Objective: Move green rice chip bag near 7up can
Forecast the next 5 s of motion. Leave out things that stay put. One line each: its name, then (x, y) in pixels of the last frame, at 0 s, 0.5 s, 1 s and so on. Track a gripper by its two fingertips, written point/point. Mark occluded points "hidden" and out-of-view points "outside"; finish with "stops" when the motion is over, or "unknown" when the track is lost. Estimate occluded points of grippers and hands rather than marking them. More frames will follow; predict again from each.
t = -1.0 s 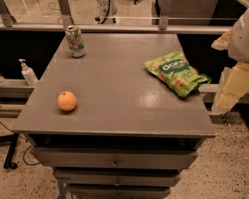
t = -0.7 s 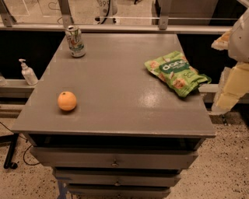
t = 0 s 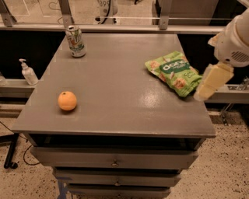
green rice chip bag: (177, 73) (177, 73) (177, 73) (177, 73) (176, 72) (170, 64) (165, 57) (158, 49) (151, 42) (141, 33) (130, 30)
robot gripper with yellow fingers: (197, 98)/(209, 42) (182, 93)/(198, 54) (173, 90)/(188, 64) (174, 87)/(185, 67) (175, 82)/(179, 72) (171, 72)/(175, 64) (168, 62)/(171, 56) (163, 53)/(166, 49) (155, 45)/(158, 41) (144, 35)/(147, 31) (133, 31)/(135, 28)

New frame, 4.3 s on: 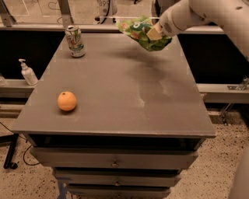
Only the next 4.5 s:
green rice chip bag: (145, 33) (134, 31) (123, 29) (112, 29) (103, 33) (99, 36) (97, 40) (94, 43) stops
7up can: (75, 41) (75, 41) (75, 41) (75, 41) (75, 41) (75, 41) (73, 42) (57, 61) (52, 67) (53, 68)
robot gripper with yellow fingers: (148, 36)/(151, 33) (136, 32)/(139, 29) (125, 29)/(127, 25) (114, 28)/(116, 24) (105, 32)/(107, 28) (101, 35)/(103, 31) (98, 38)/(100, 33) (90, 41)/(99, 30) (92, 38)/(106, 26) (100, 36)/(116, 22)

